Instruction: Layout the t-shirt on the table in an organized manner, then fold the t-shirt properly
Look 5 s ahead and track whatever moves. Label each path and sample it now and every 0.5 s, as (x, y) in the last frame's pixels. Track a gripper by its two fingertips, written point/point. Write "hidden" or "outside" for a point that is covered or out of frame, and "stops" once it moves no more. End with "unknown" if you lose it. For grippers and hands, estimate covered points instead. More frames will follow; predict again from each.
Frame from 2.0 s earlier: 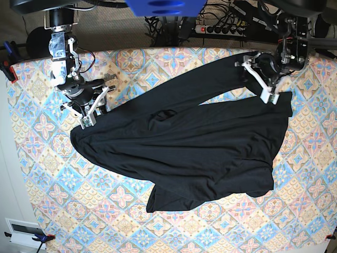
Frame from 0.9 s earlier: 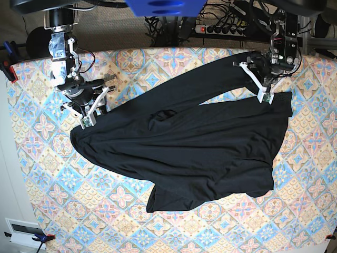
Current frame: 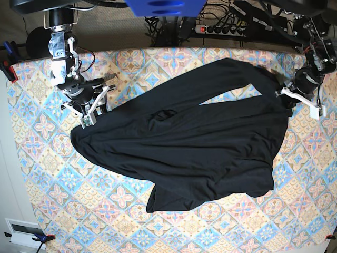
black t-shirt: (194, 140) (193, 142) (193, 142) (193, 142) (193, 143) (193, 143) (193, 143) (193, 143) (192, 142) (187, 140) (186, 140)
robot's left gripper: (284, 107)/(284, 107) (296, 136)/(295, 136) (297, 136)/(297, 136) (297, 132)/(296, 133) (296, 132)/(296, 133) (296, 131)/(296, 131) (296, 129)/(295, 129) (296, 129)/(295, 129) (296, 129)/(295, 129) (295, 119)/(294, 119) (300, 127)/(300, 127)
robot's right gripper: (104, 109)/(96, 112) (112, 106)/(105, 109) (103, 105)/(92, 111) (113, 110)/(102, 121) (111, 115)/(103, 123) (94, 128)/(84, 129) (101, 123)/(93, 120) (110, 125)/(99, 121) (109, 119)/(108, 119) (86, 99)/(86, 98) (85, 99)/(85, 99)

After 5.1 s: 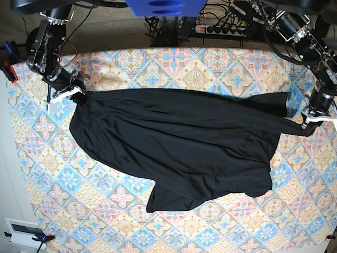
robot's left gripper: (304, 134)/(304, 134) (289, 121)/(289, 122) (282, 107)/(282, 107) (284, 93)/(278, 100) (279, 94)/(274, 102) (264, 108)/(260, 113) (274, 105)/(274, 105) (287, 92)/(286, 92) (283, 89)/(282, 90) (289, 79)/(280, 85) (276, 91)/(268, 99)
robot's right gripper: (85, 99)/(85, 99) (83, 115)/(83, 115) (82, 124)/(82, 124) (83, 123)/(82, 123) (82, 123)/(82, 123) (83, 122)/(82, 122) (85, 118)/(85, 118) (87, 109)/(86, 109) (88, 102)/(87, 102) stops

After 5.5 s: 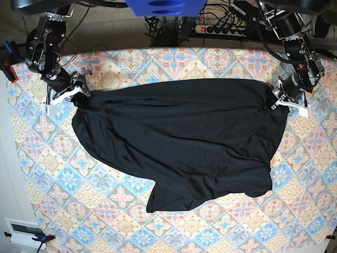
black t-shirt: (186, 138) (187, 132) (188, 133) (190, 140) (193, 146) (195, 152) stops
robot's left gripper: (264, 105)/(263, 107) (277, 93)/(276, 93) (294, 100)/(293, 101) (279, 131)/(278, 132) (277, 140)/(277, 141) (282, 141)/(281, 142) (275, 139)/(273, 141) (285, 135)/(282, 143) (283, 121)/(280, 129) (266, 134)/(262, 141) (268, 135)/(267, 136)
robot's right gripper: (87, 103)/(87, 103) (89, 95)/(89, 95) (93, 91)/(93, 91) (89, 98)/(89, 98) (87, 123)/(86, 122) (86, 132)/(86, 131) (86, 131)/(86, 131) (89, 123)/(85, 120) (88, 118)/(84, 115) (89, 115)/(84, 113) (92, 108)/(84, 103)

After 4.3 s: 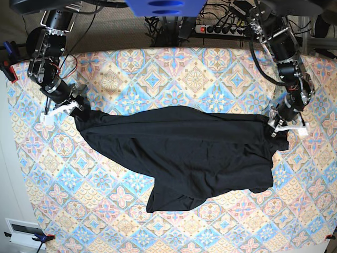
black t-shirt: (195, 151) (194, 151) (195, 151) (195, 150) (194, 143) (194, 131) (194, 123) stops
robot's left gripper: (271, 130)/(267, 137) (265, 136)/(264, 137) (270, 135)/(269, 136) (270, 135)/(269, 136) (285, 126)/(285, 127) (298, 106)/(297, 107) (295, 97)/(294, 98) (296, 94)/(293, 98) (304, 91)/(302, 97) (316, 93)/(315, 100) (330, 111)/(328, 119)
robot's right gripper: (88, 117)/(84, 115) (90, 108)/(84, 104) (96, 113)/(89, 107) (97, 122)/(94, 117) (95, 111)/(95, 110) (96, 93)/(95, 93) (96, 85)/(96, 85) (96, 84)/(95, 83) (98, 84)/(92, 80) (86, 85)/(80, 81) (85, 87)/(79, 82)

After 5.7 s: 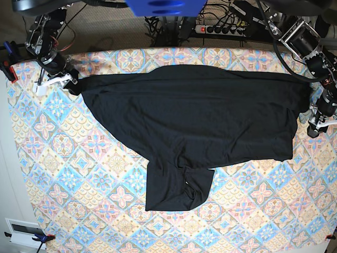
robot's left gripper: (315, 130)/(311, 138) (314, 124)/(310, 132) (313, 124)/(309, 132) (313, 124)/(309, 132) (308, 122)/(304, 130) (308, 122)/(304, 130) (304, 122)/(300, 130) (298, 125)/(293, 133) (304, 125)/(299, 133) (315, 129)/(310, 137) (315, 127)/(310, 135)
robot's right gripper: (81, 91)/(76, 86) (80, 91)/(74, 86) (79, 99)/(73, 94) (76, 97)/(69, 92) (82, 110)/(74, 107) (88, 119)/(79, 117) (106, 112)/(95, 112) (116, 123)/(105, 125) (110, 122)/(100, 123) stops

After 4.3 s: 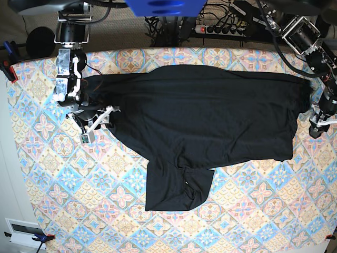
robot's left gripper: (317, 130)/(312, 138) (315, 127)/(310, 135) (316, 127)/(311, 135) (313, 144)/(306, 151) (306, 142)/(299, 149) (310, 143)/(302, 151) (294, 144)/(287, 152) (276, 148)/(266, 153) (301, 145)/(292, 151) (284, 141)/(275, 147) (282, 139)/(282, 140)
robot's right gripper: (111, 122)/(100, 123) (111, 121)/(100, 122) (110, 127)/(100, 127) (111, 127)/(100, 128) (111, 128)/(100, 128) (117, 138)/(106, 139) (118, 137)/(107, 139) (118, 138)/(107, 139) (121, 136)/(110, 138) (131, 131)/(121, 134) (140, 141)/(129, 144)

